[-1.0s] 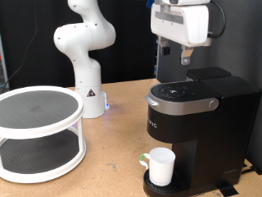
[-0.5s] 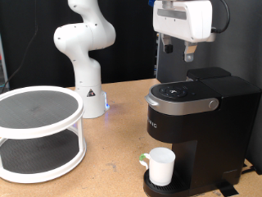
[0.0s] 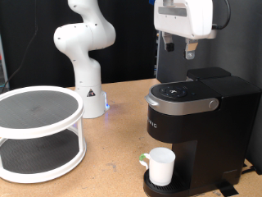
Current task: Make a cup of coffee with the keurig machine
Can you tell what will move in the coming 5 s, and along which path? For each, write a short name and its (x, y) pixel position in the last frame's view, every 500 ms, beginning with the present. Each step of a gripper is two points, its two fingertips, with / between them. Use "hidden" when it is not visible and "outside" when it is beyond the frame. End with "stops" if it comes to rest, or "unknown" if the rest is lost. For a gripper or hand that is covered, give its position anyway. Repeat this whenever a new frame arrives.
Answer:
gripper: (186, 60)/(170, 53) (186, 58)/(171, 52) (184, 65)/(170, 57) (178, 74)/(171, 69) (174, 83)/(173, 83) (173, 87)/(173, 87) (173, 92)/(173, 92) (172, 92)/(172, 92) stops

